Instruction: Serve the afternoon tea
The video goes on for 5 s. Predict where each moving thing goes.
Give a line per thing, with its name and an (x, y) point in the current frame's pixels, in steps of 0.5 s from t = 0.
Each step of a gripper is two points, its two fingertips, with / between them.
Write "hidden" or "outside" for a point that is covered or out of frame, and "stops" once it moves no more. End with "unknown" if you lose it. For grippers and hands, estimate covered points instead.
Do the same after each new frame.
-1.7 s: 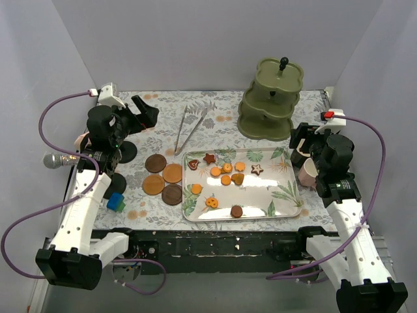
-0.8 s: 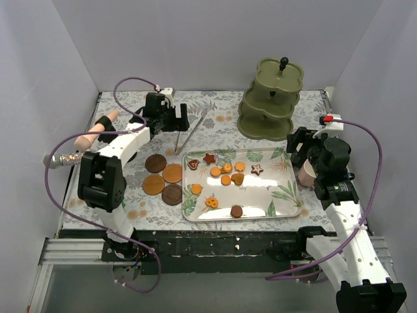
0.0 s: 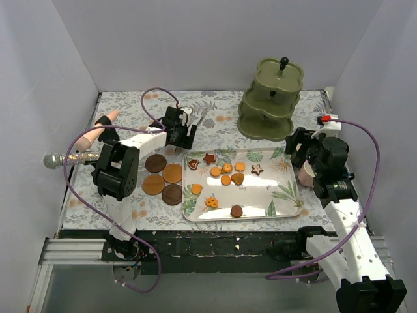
metal tongs: (189, 130) (189, 130) (188, 130) (186, 130) (181, 130) (177, 129) (176, 133) (183, 145) (187, 150) (189, 148) (190, 146)
left gripper: (190, 149)/(173, 143) (188, 149)/(175, 145) (186, 148)/(176, 145) (185, 146)/(176, 144) (181, 144)/(173, 142) (178, 142)/(169, 140) (177, 143)/(168, 141) (181, 153)/(172, 150) (184, 158)/(176, 155) (187, 156)/(178, 153) (189, 154)/(181, 152)

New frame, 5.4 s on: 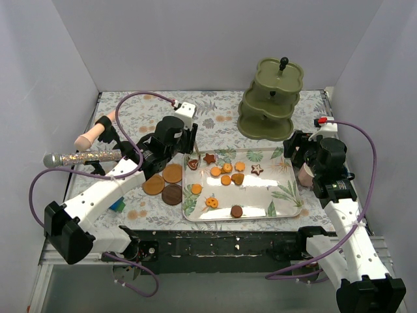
metal tongs: (193, 144) (193, 146) (192, 145) (195, 141) (201, 135) (215, 125) (231, 119) (236, 116) (241, 112) (244, 109) (245, 110)
heart-shaped cookie: (193, 164) (193, 164) (193, 164) (197, 160) (203, 153) (219, 143) (234, 138) (239, 137) (244, 130) (248, 125) (250, 127)
left gripper: (192, 153)/(183, 151) (193, 156)/(183, 154) (191, 155)/(184, 153) (193, 149)/(186, 147) (197, 142)/(190, 140) (212, 130)/(205, 128) (229, 122)/(222, 120) (234, 119)/(228, 117) (239, 116)/(232, 114) stops

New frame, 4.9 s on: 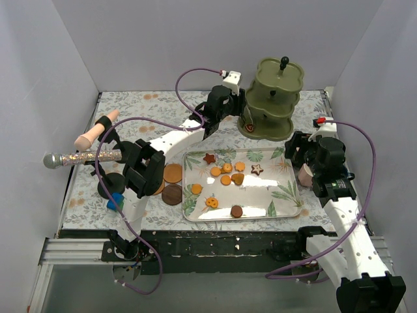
metal tongs: (245, 110) (244, 111) (236, 104) (229, 101) (219, 110) (212, 110) (209, 112) (205, 118) (200, 126) (200, 131) (203, 134)
heart-shaped cookie: (250, 127) (250, 127) (250, 127) (250, 127) (250, 127) (247, 127) (231, 130) (225, 132) (221, 134) stops
green three-tier stand: (270, 101) (270, 101) (270, 101) (270, 101) (270, 101) (266, 101) (249, 103) (242, 105) (239, 106) stops
left gripper: (242, 115)/(235, 113) (240, 118)/(231, 117) (237, 112)/(227, 111) (229, 110)/(220, 110) (220, 120)/(211, 120) (212, 122)/(203, 122) (208, 124)/(199, 124) (204, 130)/(195, 130) (200, 138)/(191, 138) (200, 143)/(191, 143) (203, 145)/(194, 146)
right gripper: (286, 157)/(295, 165) (286, 144)/(298, 149) (286, 111)/(299, 116) (278, 97)/(291, 100) (274, 88)/(287, 91) (274, 85)/(281, 88) (255, 86)/(262, 90) (250, 87)/(259, 90) (250, 88)/(262, 90) (266, 108)/(279, 111) (280, 127)/(292, 131)

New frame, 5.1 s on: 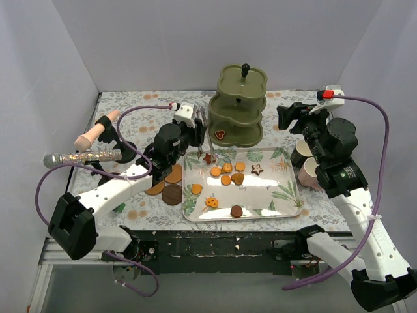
metal tongs: (204, 134) (206, 136) (208, 138) (209, 135) (210, 137) (209, 137) (210, 139) (210, 141) (210, 143) stops
left gripper: (204, 145)/(195, 145) (207, 147)/(198, 147) (209, 148)/(201, 148) (209, 145)/(203, 145) (210, 146)/(202, 146) (207, 149)/(200, 148) (205, 153)/(198, 152) stops
right gripper: (280, 129)/(292, 133) (279, 130)/(291, 134) (278, 131)/(291, 135) (278, 132)/(291, 135) (276, 132)/(288, 135) (257, 135)/(269, 137) (219, 133)/(230, 140) (209, 132)/(219, 139) (208, 130)/(216, 137) stops

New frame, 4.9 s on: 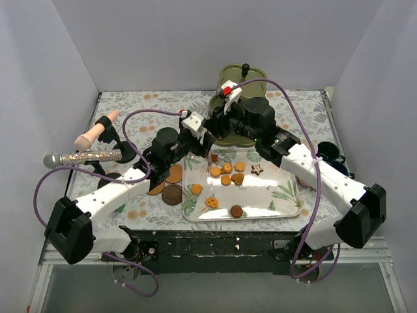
metal tongs: (209, 145) (208, 144) (209, 142) (209, 140) (210, 138) (210, 139) (211, 138) (212, 129) (214, 109) (219, 96) (220, 92)
red-brown star cookie: (213, 158) (212, 158) (212, 158) (211, 157) (210, 157) (210, 157) (209, 156) (211, 147) (215, 127) (219, 114) (220, 110)
left gripper: (207, 156)/(196, 153) (205, 154)/(198, 152) (208, 152)/(200, 151) (210, 151)/(202, 150) (212, 150)/(205, 149) (212, 150)/(205, 149) (213, 149)/(205, 148) (214, 140)/(207, 140) (217, 121)/(209, 122) (222, 109)/(214, 110) (223, 105)/(216, 105)
right gripper: (208, 130)/(214, 136) (210, 131)/(217, 136) (224, 135)/(233, 139) (238, 139)/(249, 142) (251, 143)/(262, 145) (249, 144)/(261, 146) (249, 145)/(260, 147) (252, 145)/(264, 147) (257, 145)/(269, 148) stops

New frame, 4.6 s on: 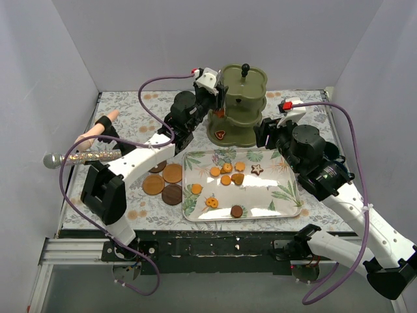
metal tongs: (220, 95) (220, 91) (221, 88) (221, 87) (221, 86) (218, 86) (211, 84) (207, 102) (208, 132) (210, 150) (211, 152)
left gripper: (222, 108)/(215, 108) (223, 105)/(216, 105) (224, 102)/(217, 102) (225, 101)/(217, 101) (225, 100)/(216, 101) (222, 101)/(212, 102) (215, 100)/(206, 102) (210, 117)/(200, 119) (211, 142)/(201, 144) (212, 158)/(203, 160) (213, 161)/(204, 163)
right gripper: (257, 146)/(269, 149) (256, 147)/(268, 149) (256, 148)/(267, 150) (255, 148)/(267, 150) (255, 148)/(267, 150) (254, 149)/(266, 150) (254, 150)/(266, 151) (254, 151)/(266, 152) (255, 154)/(266, 155) stops

